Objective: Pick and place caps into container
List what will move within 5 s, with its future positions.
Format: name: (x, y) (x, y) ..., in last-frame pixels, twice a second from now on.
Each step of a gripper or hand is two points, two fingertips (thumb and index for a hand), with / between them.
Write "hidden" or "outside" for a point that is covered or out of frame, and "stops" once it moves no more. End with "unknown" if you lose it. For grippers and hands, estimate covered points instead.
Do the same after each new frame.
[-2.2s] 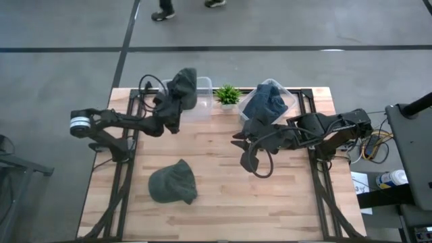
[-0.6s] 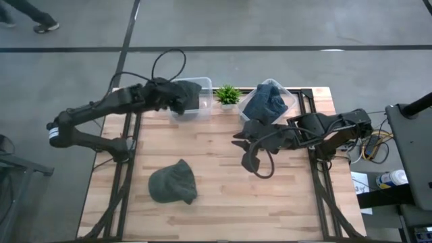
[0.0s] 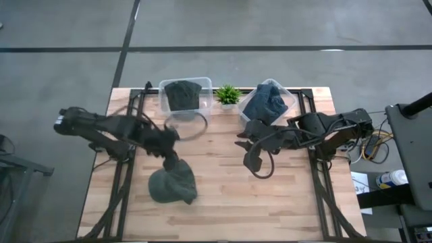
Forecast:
dark green cap: (173, 184) (173, 184) (173, 184) (173, 184) (175, 179) (192, 155) (187, 102) (180, 83) (177, 82) (175, 83) (172, 84)
robot's left gripper: (173, 151)/(179, 159) (176, 181)/(175, 192) (183, 184)/(179, 194) (180, 190)/(176, 199) (176, 189)/(176, 189) (189, 158)/(190, 158) (177, 96)/(177, 96) (175, 80)/(175, 80) (180, 80)/(180, 80) (173, 77)/(173, 77) (172, 83)/(172, 83)
robot's right gripper: (236, 142)/(237, 136) (235, 144)/(238, 135) (235, 148)/(239, 138) (235, 148)/(239, 139) (238, 147)/(242, 138) (246, 147)/(249, 138) stops

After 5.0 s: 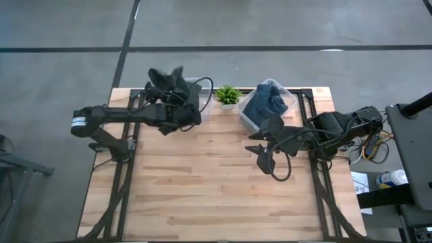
dark green cap: (172, 84) (173, 87) (176, 91) (180, 93) stops
robot's left gripper: (172, 83)/(172, 83) (175, 90)/(175, 90) (186, 97)/(186, 97) (189, 98)/(190, 98) (191, 100)/(197, 102) (192, 92)/(202, 95) (196, 110)/(200, 118) (194, 120)/(194, 127) (191, 131)/(192, 135) (177, 130)/(177, 130) (166, 128)/(166, 128)
robot's right gripper: (246, 147)/(249, 138) (245, 147)/(249, 138) (245, 147)/(249, 138) (245, 147)/(249, 138) (245, 147)/(249, 138) (246, 147)/(249, 139) (256, 137)/(259, 128) (274, 126)/(278, 118) (276, 129)/(280, 124) (273, 133)/(276, 128) (273, 132)/(277, 128)

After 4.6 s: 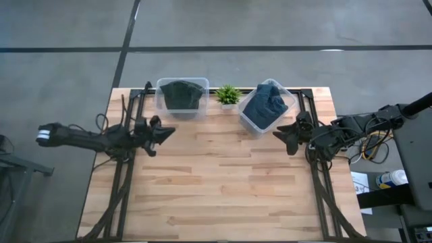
robot's left gripper: (175, 129)/(175, 129) (165, 128)/(165, 128) (166, 130)/(166, 130) (164, 131)/(164, 131) (170, 139)/(170, 139) (171, 146)/(171, 146) stops
robot's right gripper: (273, 133)/(276, 128) (273, 132)/(277, 128) (274, 132)/(277, 128) (276, 132)/(279, 129) (279, 129)/(282, 126) (286, 127)/(288, 125) (297, 117)/(297, 117) (308, 114)/(308, 114) (299, 124)/(299, 124) (291, 124)/(291, 124) (286, 133)/(286, 133)

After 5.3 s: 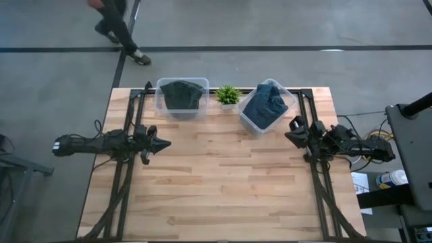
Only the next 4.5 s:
passerby's hand: (103, 6)/(99, 9) (131, 5)/(126, 9) (156, 6)/(152, 10) (174, 10)/(170, 14) (188, 13)/(185, 18) (191, 13)/(187, 19) (186, 13)/(183, 18) (184, 11)/(181, 16) (210, 11)/(206, 16) (229, 11)/(225, 16)
robot's right gripper: (286, 133)/(286, 133) (275, 142)/(275, 142) stops

